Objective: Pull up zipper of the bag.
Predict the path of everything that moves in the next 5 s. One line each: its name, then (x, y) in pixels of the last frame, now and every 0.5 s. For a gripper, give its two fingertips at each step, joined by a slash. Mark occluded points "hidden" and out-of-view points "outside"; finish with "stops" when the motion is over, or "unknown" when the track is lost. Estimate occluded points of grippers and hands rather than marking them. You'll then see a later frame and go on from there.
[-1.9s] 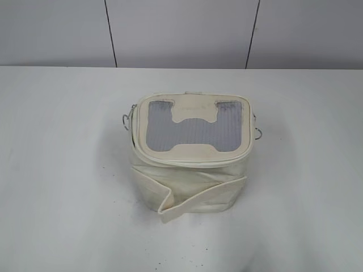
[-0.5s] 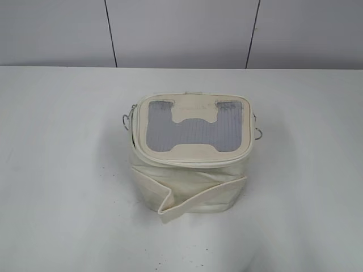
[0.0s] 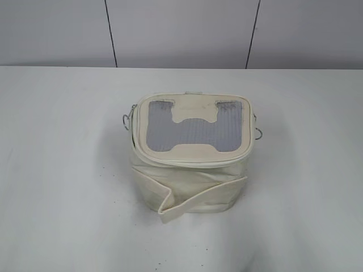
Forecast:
metal ring zipper pull: (128, 118) (128, 118) (128, 118) (128, 118) (127, 117) (125, 116) (123, 115) (124, 114) (125, 115) (125, 117) (121, 131)
robot's left gripper: outside outside (28, 111)/(39, 110) (64, 84)/(77, 84) (72, 105)/(84, 106) (100, 117)/(111, 124) (102, 113)/(112, 126) (97, 105)/(110, 124) (114, 109)/(124, 126) (117, 111)/(117, 111) (108, 140)/(108, 140)
robot's right gripper: outside outside (268, 80)/(285, 59) (181, 72)/(189, 53) (158, 94)/(164, 79) (164, 106)/(167, 98) (166, 104)/(167, 103) (166, 104)/(167, 103) (166, 104)/(167, 103) (167, 104)/(167, 103) (168, 100)/(168, 99)

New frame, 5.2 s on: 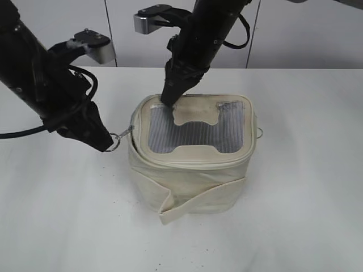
metal ring zipper pull: (118, 139) (138, 179) (211, 182) hidden (206, 187) stops
robot's left gripper: (105, 146)/(105, 146) (130, 189)/(130, 189) (217, 192)/(217, 192) (207, 185)/(216, 194) (143, 80)/(166, 89) (165, 63)/(184, 72) (201, 76)/(215, 84) (217, 98)/(230, 106) (224, 100)/(228, 103) (224, 103)/(225, 103) (224, 103)/(225, 104)
robot's right gripper: (170, 100)/(170, 99) (170, 101)/(171, 100) (169, 100)/(170, 99) (168, 100)/(176, 95) (208, 68)/(222, 65) (250, 80)/(265, 78) (277, 121)/(292, 116) (284, 145)/(300, 139) (281, 139)/(297, 133) (271, 140)/(284, 132) (254, 145)/(264, 137)

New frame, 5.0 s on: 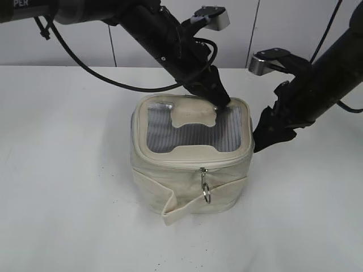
metal ring zipper pull: (205, 187) (205, 187) (205, 187) (206, 188) hidden hidden hidden (198, 185) stops
metal ring zipper pull: hidden hidden (257, 134) (262, 145) hidden hidden hidden (214, 185) stops
robot's left gripper: (224, 103)/(225, 104) (224, 103)/(225, 104) (223, 104)/(225, 104) (224, 104)/(225, 104) (224, 103)/(225, 104) (224, 104)/(225, 105) (223, 101)/(225, 103) (186, 49)/(200, 57) outside outside outside
robot's right gripper: (253, 146)/(263, 138) (245, 134)/(245, 134) (266, 142)/(266, 142) (275, 158)/(275, 158) (260, 214)/(261, 214) (156, 236)/(157, 235) (205, 182)/(214, 176) (317, 132)/(351, 126) outside outside outside

